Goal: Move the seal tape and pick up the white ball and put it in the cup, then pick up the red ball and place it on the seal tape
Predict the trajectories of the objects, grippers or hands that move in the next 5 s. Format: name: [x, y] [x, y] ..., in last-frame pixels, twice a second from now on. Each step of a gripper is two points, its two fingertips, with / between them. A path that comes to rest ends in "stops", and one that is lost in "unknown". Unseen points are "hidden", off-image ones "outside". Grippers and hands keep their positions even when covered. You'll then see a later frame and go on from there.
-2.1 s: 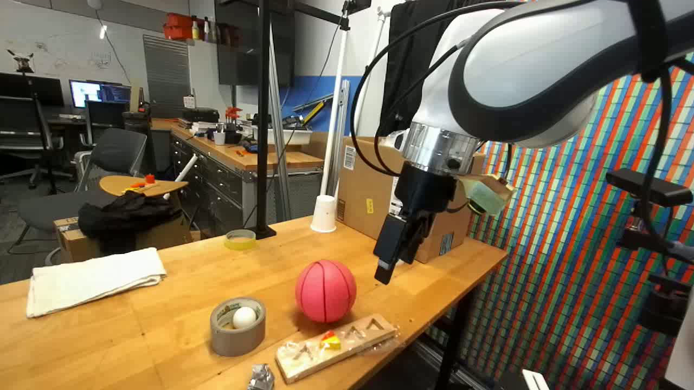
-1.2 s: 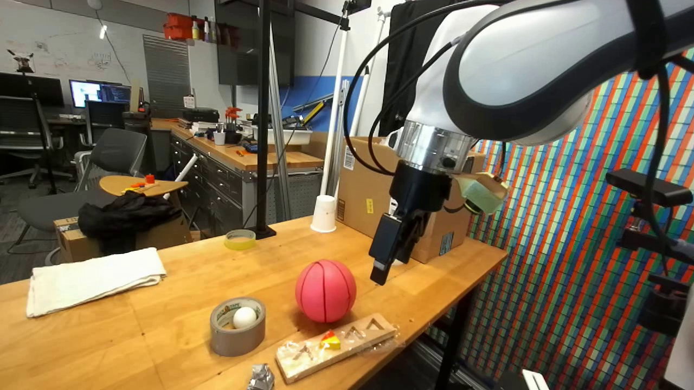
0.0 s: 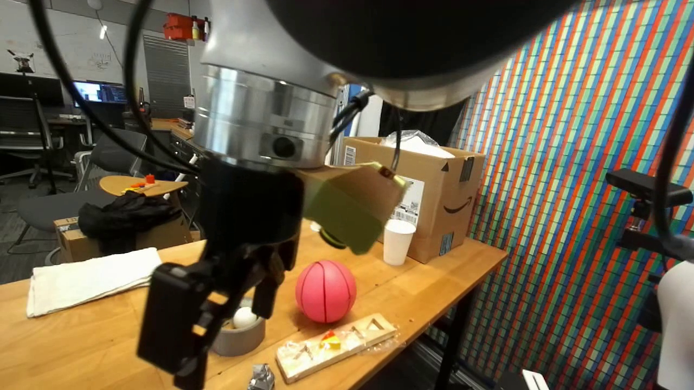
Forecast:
grey duct tape roll: [237, 326] [237, 326] [237, 326] [237, 326] [237, 326] [237, 326] [238, 327] [239, 332] [233, 323] [224, 306] [216, 288]
gripper: [259, 313]/[194, 381] [150, 286]/[59, 350] [183, 258]/[124, 293] [212, 266]/[164, 295] [228, 282]/[185, 311] [238, 303]/[198, 334] [239, 314]/[201, 348] [236, 337]/[218, 354] [233, 345]/[228, 349] [226, 333]/[222, 337] [202, 297]/[198, 302]

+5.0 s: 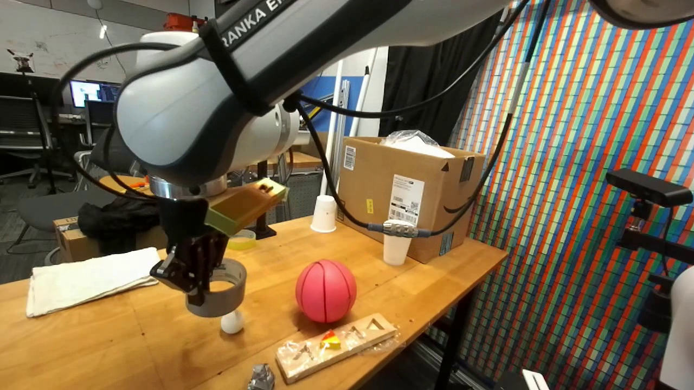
grey duct tape roll: [216, 288] [190, 310] [180, 336] [189, 359] [190, 367] stops
small white ball: [232, 322] [223, 302] [218, 285] [219, 278] hidden [235, 249] stops
gripper: [202, 297]/[198, 302] [161, 318]/[156, 324] [165, 353]/[160, 360] [178, 389]/outside [173, 379]/outside [149, 325]/[96, 386] [149, 314]/[96, 371] [152, 308]/[100, 363] [152, 308]/[100, 363] [154, 302]/[106, 355] [143, 248]/[106, 289]

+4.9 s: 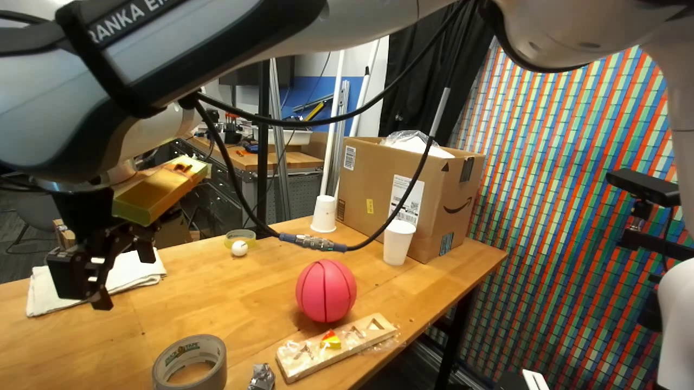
gripper: [147, 262]/[107, 306] [140, 225]/[110, 259] [177, 210]/[156, 237] [207, 208]/[189, 231] [228, 216]/[212, 237] [242, 220]/[226, 240] [241, 225]/[225, 246] [251, 226]/[236, 246] [250, 232]/[235, 252] [249, 235]/[234, 254] [248, 242]/[236, 258]

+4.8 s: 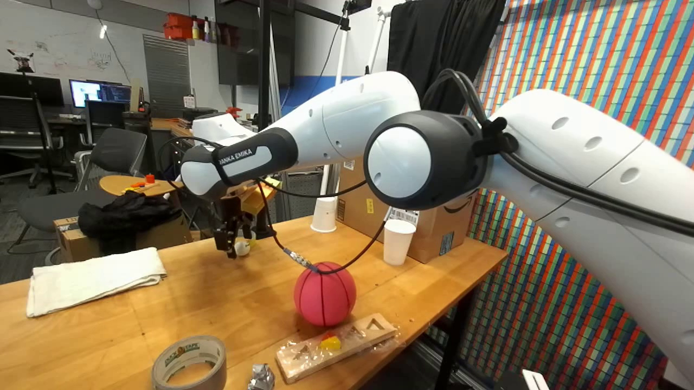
small white ball: [241, 249] [241, 249] [240, 248] [237, 243] [236, 225] [245, 212] [264, 211] [285, 214] [315, 201] [345, 187] [370, 180]
gripper: [249, 238]/[235, 257] [248, 244]/[240, 254] [246, 245]/[238, 255] [242, 240]/[234, 250] [241, 222]/[233, 232] [250, 205]/[243, 215] [264, 212]/[258, 221] [289, 212]/[283, 222] [319, 200]/[315, 211] [350, 182]/[349, 194] [370, 173]/[372, 185]

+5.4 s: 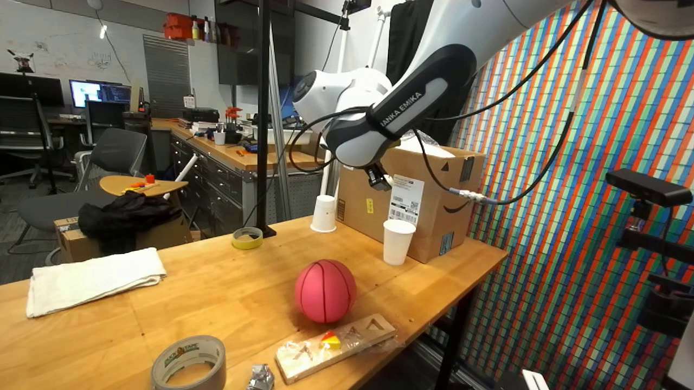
small white ball: [386, 181] [399, 181] [402, 188] [403, 190] [398, 214] hidden hidden hidden hidden hidden hidden
gripper: [384, 175]/[388, 187] [397, 174]/[402, 186] [400, 182]/[406, 194] [401, 184]/[407, 195] [402, 184]/[409, 195] [396, 177]/[409, 199] [389, 179]/[402, 201] [374, 192]/[382, 215] [347, 217]/[349, 240] [326, 226]/[326, 249] [329, 238]/[329, 262]

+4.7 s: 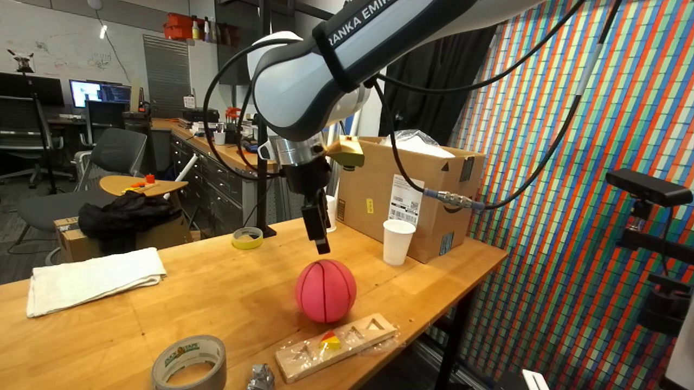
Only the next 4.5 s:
red mini basketball: [325, 290] [325, 290] [325, 290] [325, 290] [325, 290] [323, 290] [319, 288] [299, 266] [267, 253] [234, 247]
gripper: [326, 228]/[326, 251] [329, 245]/[329, 269] [328, 256]/[328, 280] [318, 254]/[318, 278] [315, 260]/[316, 285] [313, 263]/[314, 286] [308, 269]/[308, 280] [297, 260]/[297, 266] [254, 219]/[254, 223] [228, 228]/[225, 233]

